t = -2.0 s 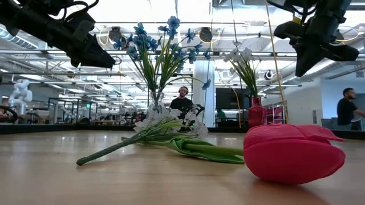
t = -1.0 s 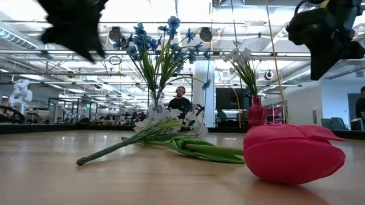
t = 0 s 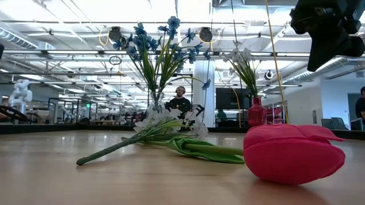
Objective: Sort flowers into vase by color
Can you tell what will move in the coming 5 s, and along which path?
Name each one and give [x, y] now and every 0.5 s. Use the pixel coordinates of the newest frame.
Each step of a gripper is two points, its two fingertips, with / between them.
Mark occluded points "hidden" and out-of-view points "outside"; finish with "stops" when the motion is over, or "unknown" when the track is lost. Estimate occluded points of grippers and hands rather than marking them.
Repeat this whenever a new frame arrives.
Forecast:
white tulip: hidden hidden [45, 81] [128, 19] [190, 17] [196, 20] [199, 23] [213, 25] [245, 23] [271, 26] [273, 31]
robot's left gripper: outside outside [53, 70]/[54, 69] outside outside outside outside outside outside outside outside
robot's right gripper: [311, 71]/[311, 71] [311, 81]/[311, 81] [297, 70]/[297, 70] [245, 20]/[245, 20] outside outside outside outside outside [272, 8]/[272, 8] [270, 13]/[270, 13]

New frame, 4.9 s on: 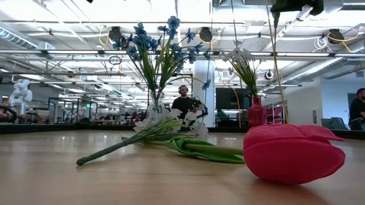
white tulip: [275, 30] [265, 35] [262, 41] [258, 47] [256, 58] [255, 68] [254, 75] [253, 76] [252, 77] stops
robot's left gripper: outside [128, 0]/outside [128, 1]/outside [128, 1]/outside [129, 1]/outside [128, 4]/outside [129, 4]/outside [128, 4]/outside [128, 5]/outside [125, 11]/[129, 6] [121, 24]/[127, 21]
robot's right gripper: [272, 11]/[272, 11] [261, 19]/[261, 19] [255, 29]/[255, 29] [254, 29]/[254, 29] [247, 45]/[247, 45] [250, 54]/[250, 54] [248, 64]/[249, 64] [254, 52]/[259, 55] [274, 40]/[280, 43] [301, 51]/[302, 51] [309, 53]/[309, 53]

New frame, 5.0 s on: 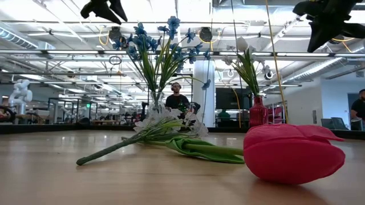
red tulip: hidden hidden hidden hidden hidden hidden [130, 132] [122, 115] [111, 81] [90, 39] [96, 24]
robot's left gripper: [121, 24]/[127, 21] [102, 45]/[108, 44] [97, 69]/[104, 68] [91, 104]/[98, 104] [114, 123]/[122, 121] [137, 126]/[145, 124] [130, 136]/[135, 136] [115, 119]/[116, 119] [107, 83]/[107, 83] [101, 29]/[101, 29] [112, 4]/[112, 4]
robot's right gripper: [309, 53]/[309, 53] [305, 58]/[305, 58] [296, 62]/[296, 62] [294, 63]/[294, 63] [293, 62]/[293, 62] [293, 62]/[293, 62] [293, 62]/[293, 62] [293, 62]/[293, 62] [293, 62]/[293, 62] [294, 63]/[294, 63] [291, 65]/[291, 65]

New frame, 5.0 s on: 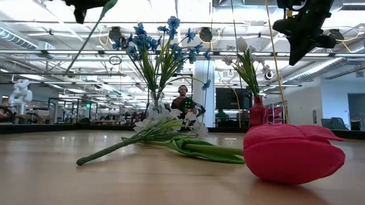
red tulip: [96, 24] [140, 24] [160, 31] [160, 37] [156, 52] [157, 60] [156, 60] [151, 58] [148, 57] [144, 56] [144, 56]
robot's left gripper: [112, 4]/[112, 4] outside outside [165, 1]/[165, 1] [156, 23]/[156, 23] [160, 43]/[161, 42] [154, 34]/[158, 28] [139, 22]/[142, 16] [107, 46]/[108, 40] [76, 75]/[76, 73] [79, 67]/[80, 63]
robot's right gripper: [291, 65]/[291, 65] [285, 76]/[285, 76] [277, 75]/[277, 75] [282, 80]/[282, 80] [277, 77]/[277, 77] [276, 76]/[276, 76] [275, 76]/[275, 76] [275, 77]/[275, 77] [272, 76]/[272, 76] [270, 83]/[270, 83] [297, 97]/[298, 97]

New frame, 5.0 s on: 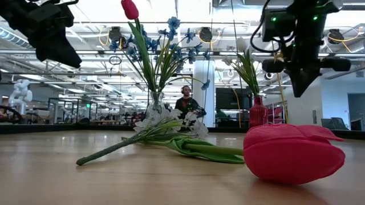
peach tulip: hidden hidden hidden hidden [338, 122] [282, 76] [267, 40] [260, 44] [256, 47] [254, 51] [252, 57]
robot's left gripper: [79, 67]/[80, 63] [80, 69]/[82, 64] [83, 67]/[86, 62] [84, 66]/[88, 61] [84, 66]/[87, 61] [84, 66]/[87, 61] [85, 65]/[88, 61] [86, 65]/[89, 60] [88, 62]/[91, 57] stops
robot's right gripper: [297, 97]/[298, 97] [293, 114]/[302, 114] [289, 132]/[299, 134] [306, 142]/[309, 142] [335, 130]/[335, 130] [259, 84]/[259, 84] [259, 32]/[259, 32] [254, 35]/[254, 35] [248, 44]/[248, 44] [247, 41]/[247, 41] [246, 47]/[246, 47]

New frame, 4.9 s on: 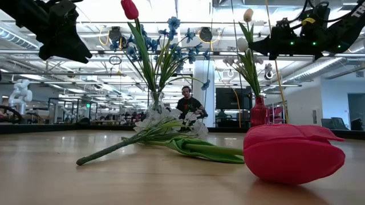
white tulip: [252, 77] [252, 77] [257, 76] stops
peach tulip: [252, 55] [251, 65] [260, 76] stops
bunch of small white flowers: [248, 80] [248, 80] [254, 80] stops
robot's left gripper: [88, 62]/[92, 57] [89, 62]/[92, 57] [89, 62]/[92, 57] [89, 62]/[92, 57] [88, 62]/[91, 57] [88, 62]/[91, 57] [88, 62]/[90, 58] [88, 62]/[90, 58] [82, 68]/[84, 64] [82, 70]/[82, 66] [84, 86]/[85, 80]
robot's right gripper: [246, 46]/[246, 46] [246, 55]/[246, 55] [255, 71]/[255, 71] [255, 74]/[256, 75] [260, 58]/[262, 61] [269, 38]/[270, 41] [270, 30]/[270, 30] [240, 61]/[240, 61] [236, 86]/[236, 86] [242, 83]/[242, 83] [260, 94]/[260, 94]

